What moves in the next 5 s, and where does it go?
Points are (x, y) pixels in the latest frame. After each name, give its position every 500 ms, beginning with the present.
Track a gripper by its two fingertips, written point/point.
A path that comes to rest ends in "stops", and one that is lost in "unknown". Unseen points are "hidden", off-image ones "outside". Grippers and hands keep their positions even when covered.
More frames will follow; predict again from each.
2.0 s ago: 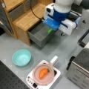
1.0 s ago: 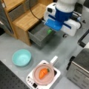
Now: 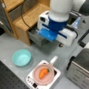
gripper: (47, 38)/(59, 45) (45, 41)/(56, 49) (41, 47)/(53, 55) (41, 52)/(52, 61) (39, 58)/(50, 67) (35, 60)/(46, 70) (34, 63)/(43, 72) (35, 65)/(45, 74) (36, 66)/(46, 75) (37, 67)/(46, 76) (38, 67)/(47, 77)

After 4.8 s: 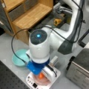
orange toy carrot: (44, 73) (44, 73) (44, 73) (44, 73) (44, 74) (45, 75) (44, 74) (44, 70) (44, 66) (45, 61) (47, 56)
gripper: (37, 68)/(47, 77) (38, 67)/(47, 76) (38, 67)/(47, 76) (38, 68)/(47, 77) (40, 69)/(48, 77) (43, 71)/(47, 75) (41, 71)/(45, 75) (42, 65)/(46, 69) (42, 62)/(47, 66) (44, 57)/(48, 61) (45, 52)/(50, 56)

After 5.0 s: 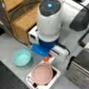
orange toy carrot: (47, 56) (48, 53) (49, 49) (49, 43) (51, 39) (55, 35) (55, 33) (51, 30) (48, 28) (49, 30) (47, 28)
gripper: (45, 52)/(50, 56) (45, 49)/(51, 51) (46, 46)/(52, 47) (45, 40)/(52, 40) (48, 37)/(54, 36) (51, 34)/(57, 32) (51, 33)/(56, 30) (46, 29)/(51, 27) (44, 28)/(48, 25) (45, 31)/(49, 28) (43, 29)/(47, 26)

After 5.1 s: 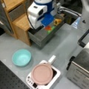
orange toy carrot: (46, 27) (46, 26) (45, 26) (44, 29) (44, 31) (43, 34) (41, 37) (41, 38) stops
gripper: (43, 28)/(46, 25) (43, 27)/(47, 24) (42, 27)/(46, 24) (41, 29)/(45, 27) (41, 31)/(45, 28) (39, 32)/(47, 27) (38, 32)/(47, 27) (38, 29)/(48, 26) (41, 26)/(52, 23) (44, 24)/(57, 23) (50, 22)/(63, 25)

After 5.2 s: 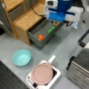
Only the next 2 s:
gripper: (53, 22)/(66, 25) (54, 22)/(67, 25) (55, 22)/(68, 26) (55, 22)/(68, 26) (56, 21)/(68, 26)

